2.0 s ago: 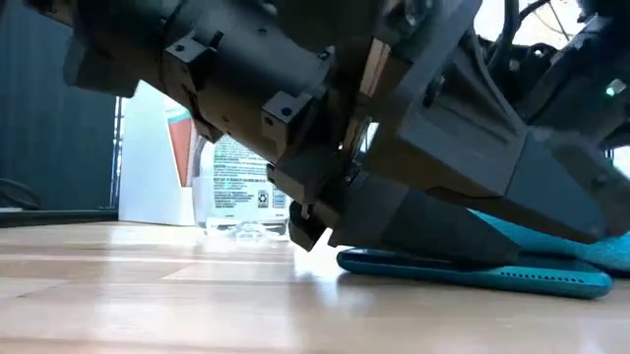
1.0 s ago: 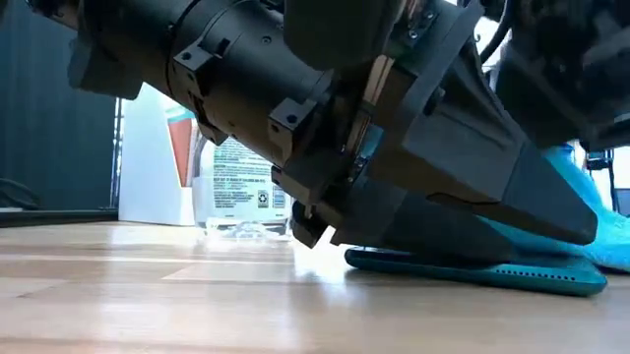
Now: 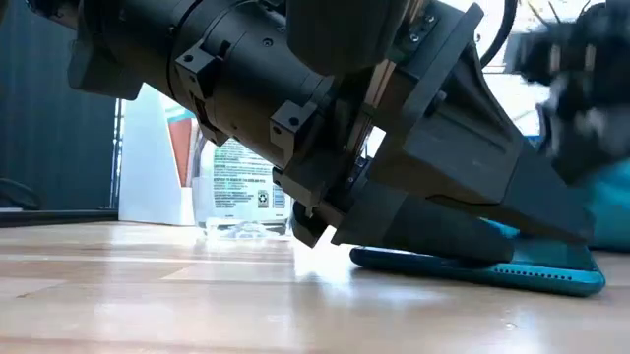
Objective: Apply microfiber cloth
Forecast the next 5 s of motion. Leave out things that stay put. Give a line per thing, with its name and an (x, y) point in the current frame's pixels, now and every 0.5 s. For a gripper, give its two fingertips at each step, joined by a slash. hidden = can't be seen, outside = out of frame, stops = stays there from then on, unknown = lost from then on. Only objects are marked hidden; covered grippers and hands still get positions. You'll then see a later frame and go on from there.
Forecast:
teal tablet: (486, 258) (486, 258) (487, 258) (494, 258) (500, 258) (502, 258) (502, 258) (502, 258) (505, 258) (511, 258) (516, 257)
blue microfiber cloth: (596, 208) (555, 189) (541, 209) (565, 223) (581, 209) (577, 206) (585, 232) (598, 208) (568, 190) (525, 222) (568, 230)
left gripper: (590, 237)/(510, 256) (591, 237)/(510, 256) (594, 236)/(513, 256) (591, 237)/(512, 256) (589, 237)/(510, 256) (592, 237)/(511, 256) (593, 237)/(512, 256) (593, 237)/(512, 256) (594, 237)/(513, 256) (598, 237)/(515, 256) (603, 239)/(517, 256)
right gripper: (571, 187)/(549, 177) (514, 129)/(495, 115) (556, 188)/(524, 181) (598, 225)/(561, 218) (581, 189)/(555, 177) (566, 176)/(544, 160) (589, 225)/(565, 210) (576, 192)/(560, 178) (551, 164)/(529, 152) (588, 220)/(548, 212) (611, 239)/(573, 229)

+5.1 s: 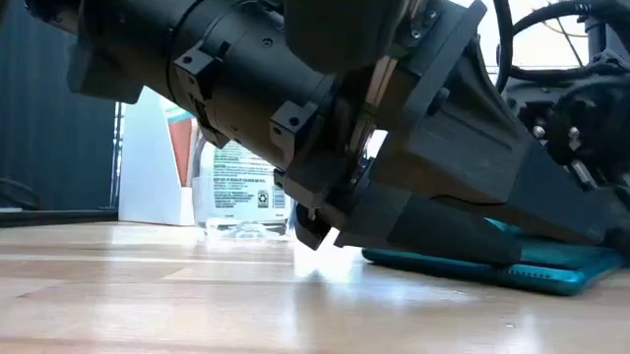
teal tablet: (517, 257) (516, 256) (510, 255) (510, 255) (528, 262) (478, 261) (431, 255) (439, 258) (447, 260) (458, 261) (476, 263)
blue microfiber cloth: (581, 231) (596, 185) (612, 182) (596, 200) (586, 211) (586, 211) (586, 211) (586, 211) (586, 211) (586, 211) (589, 219)
left gripper: (604, 239)/(518, 257) (587, 240)/(506, 258) (487, 81)/(441, 123) (443, 181)/(402, 199) (441, 234)/(399, 245) (492, 197)/(443, 229) (388, 220)/(363, 234) (351, 252)/(333, 259) (412, 199)/(385, 211) (419, 204)/(388, 210) (417, 232)/(385, 235)
right gripper: (615, 241)/(579, 230) (624, 159)/(612, 146) outside outside outside (522, 250)/(506, 210) (523, 253)/(507, 214) (532, 254)/(508, 214) outside outside outside

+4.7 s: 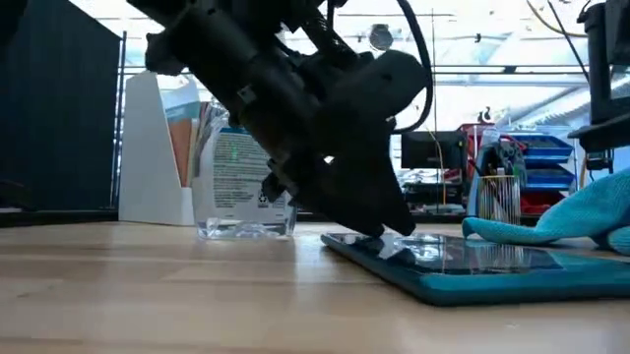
teal tablet: (465, 262) (484, 264) (484, 264) (493, 261) (506, 257) (502, 250) (497, 249) (497, 249) (489, 250) (474, 251) (474, 251)
blue microfiber cloth: (586, 211) (591, 224) (538, 194) (526, 183) (540, 186) (549, 176) (536, 188) (567, 210) (596, 217) (605, 227) (605, 227)
left gripper: (409, 231)/(378, 234) (422, 232)/(389, 235) (424, 232)/(390, 236) (423, 233)/(389, 236) (420, 235)/(387, 237) (419, 236)/(386, 237) (420, 237)/(387, 237) (419, 236)/(386, 237) (405, 195)/(377, 205) (385, 128)/(365, 150) (387, 208)/(356, 225)
right gripper: outside outside (522, 177)/(507, 155) (534, 183)/(519, 162) (553, 193)/(538, 173) (566, 164)/(550, 147) (535, 182)/(525, 168) outside outside outside outside

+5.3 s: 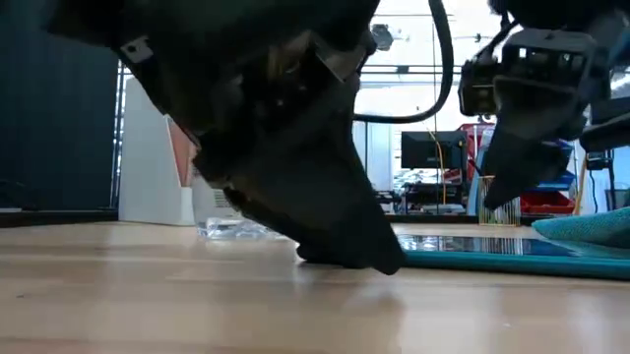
teal tablet: (474, 251) (493, 247) (525, 234) (528, 196) (494, 141) (453, 84) (445, 83) (437, 37) (417, 2) (393, 2) (362, 9)
left gripper: (394, 270)/(360, 265) (399, 261)/(367, 257) (404, 257)/(371, 254) (386, 211)/(356, 218) outside outside outside outside outside outside outside
right gripper: (488, 205)/(527, 187) (478, 211)/(514, 225) (484, 203)/(517, 223) (475, 164)/(513, 190) (459, 120)/(502, 152) (443, 76)/(490, 114) (441, 78)/(484, 102) outside outside outside outside

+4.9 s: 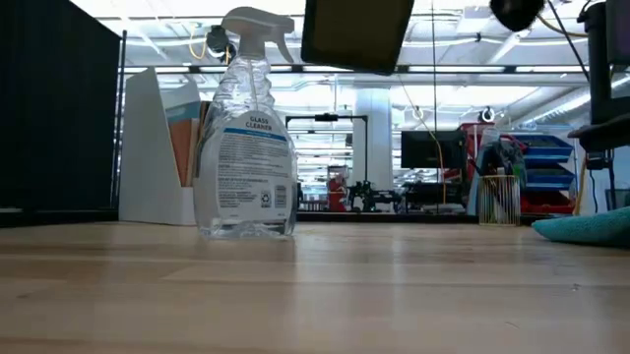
teal tablet: (360, 10) (368, 3) (364, 2) (362, 2) (370, 1) hidden hidden hidden hidden (453, 2) (405, 59)
right gripper: outside outside outside outside outside outside outside outside outside (438, 2)/(455, 2) (392, 70)/(407, 69)

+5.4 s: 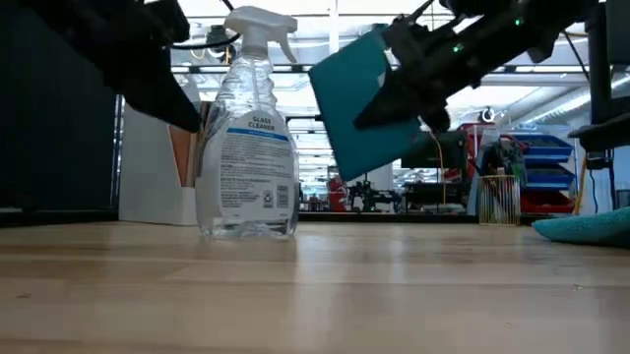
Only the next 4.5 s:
teal tablet: (367, 104) (356, 113) (386, 87) (394, 85) (393, 84) (390, 82) (389, 81) (383, 78) (352, 66) (323, 60)
glass cleaner spray bottle: (249, 138) (262, 133) (266, 132) (266, 132) (266, 132) (266, 132) (269, 132) (273, 131) (276, 131) (279, 131)
left gripper: (201, 125)/(195, 131) (229, 111)/(225, 126) (232, 68)/(235, 94) (236, 68)/(237, 98) (235, 63)/(238, 93) (246, 38)/(246, 65) (271, 12)/(258, 44) (288, 10)/(266, 46) (297, 11)/(266, 50) (303, 18)/(268, 56)
right gripper: (355, 124)/(368, 122) (343, 133)/(355, 130) (376, 108)/(388, 105) (384, 105)/(396, 102) (384, 106)/(396, 103) (383, 106)/(394, 103) (382, 104)/(394, 101) (375, 102)/(387, 99) (344, 92)/(357, 90) (313, 88)/(326, 87)

